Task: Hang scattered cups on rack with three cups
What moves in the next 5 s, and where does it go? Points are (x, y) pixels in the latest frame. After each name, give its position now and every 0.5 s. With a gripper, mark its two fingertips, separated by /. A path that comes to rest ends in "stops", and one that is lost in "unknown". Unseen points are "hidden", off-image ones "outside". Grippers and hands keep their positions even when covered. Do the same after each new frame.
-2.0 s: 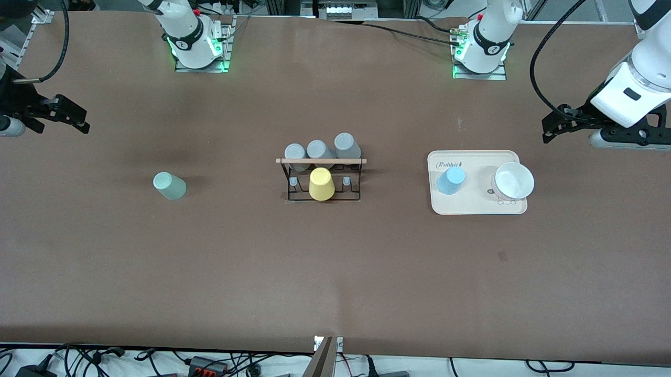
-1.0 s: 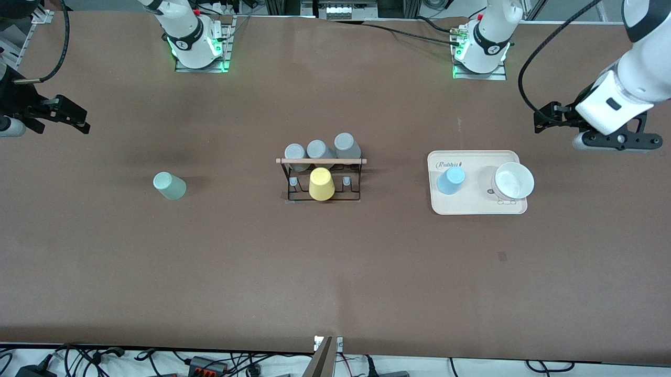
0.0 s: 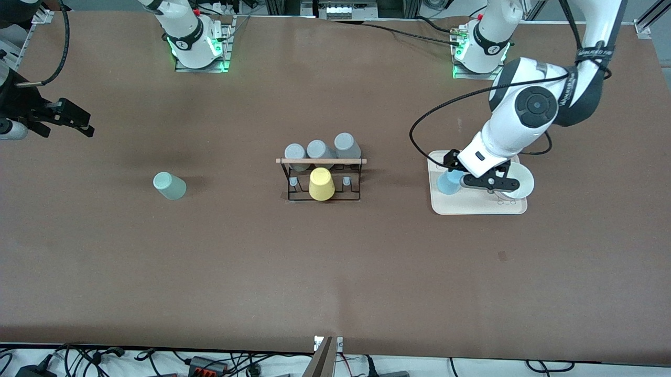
light blue cup: (451, 180) (449, 182) (445, 183) (441, 185) (437, 186) (382, 188) (350, 184) (345, 182) (347, 185) stops
robot's left gripper: (451, 169)/(483, 172) (441, 176)/(469, 178) (439, 177)/(466, 179) (444, 180)/(463, 182) (438, 178)/(461, 180) (365, 181)/(388, 186) (340, 173)/(362, 176) (336, 171)/(358, 175) (338, 175)/(360, 179) stops
robot's right gripper: (50, 134)/(90, 134) (58, 140)/(97, 140) (60, 141)/(98, 141) (57, 142)/(97, 142) (57, 143)/(97, 143) (59, 144)/(98, 144) (60, 145)/(99, 145) (66, 148)/(104, 148) (83, 156)/(119, 155) (96, 163)/(130, 163) (106, 168)/(139, 167)

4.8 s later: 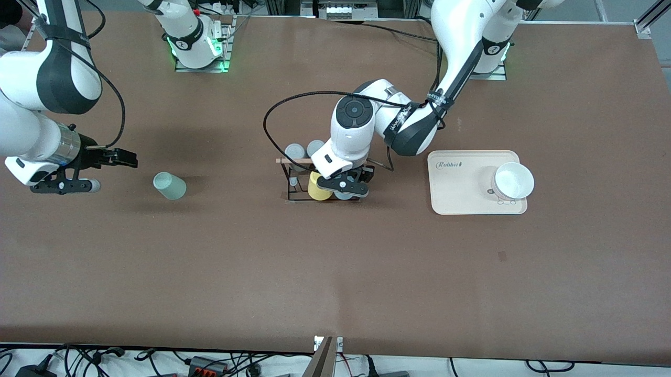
mint green cup: (170, 185) (170, 185) (170, 185) (170, 185) (170, 185) (170, 185) (170, 185) (170, 185) (168, 185) (171, 187) (225, 181)
robot's left gripper: (335, 178)/(355, 182) (332, 178)/(359, 184) (335, 178)/(366, 184) (397, 148)/(435, 155) (499, 144)/(541, 145) (523, 143)/(564, 145) (542, 131)/(584, 132) (539, 132)/(581, 133) (541, 133)/(583, 134) (541, 133)/(583, 134) (548, 134)/(590, 135)
robot's right gripper: (100, 165)/(134, 164) (117, 171)/(149, 171) (133, 176)/(164, 175) (136, 182)/(165, 181) (143, 182)/(171, 183) (147, 182)/(175, 182) (150, 183)/(177, 183) (155, 183)/(175, 183) (151, 182)/(170, 182) (152, 183)/(174, 183) (209, 172)/(231, 176)

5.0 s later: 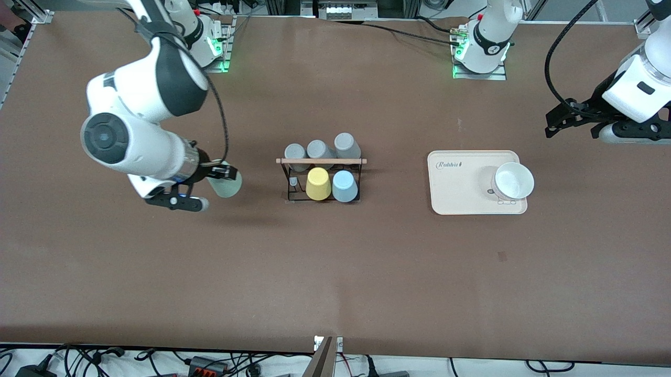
mint green cup: (223, 181) (257, 185) (281, 182) (291, 183) (292, 185) stops
robot's right gripper: (207, 173)/(230, 176) (242, 178)/(264, 179) (263, 175)/(285, 172) (273, 174)/(295, 170) (274, 178)/(296, 174) (281, 180)/(301, 176) (279, 183)/(300, 179) (273, 187)/(302, 182) (246, 190)/(280, 186) (173, 199)/(211, 202) (94, 194)/(134, 198)

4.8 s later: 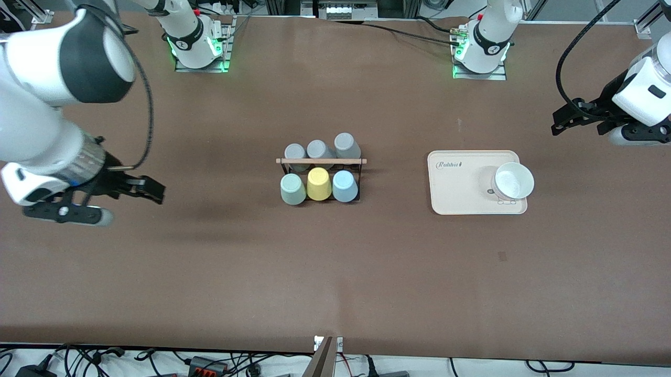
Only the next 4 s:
robot's right gripper: (120, 195)/(159, 200) (56, 187)/(97, 191) (31, 178)/(74, 179) (47, 161)/(87, 161) (49, 146)/(89, 146) (47, 141)/(87, 141) (45, 140)/(85, 140) (48, 137)/(89, 137) (49, 135)/(89, 135)

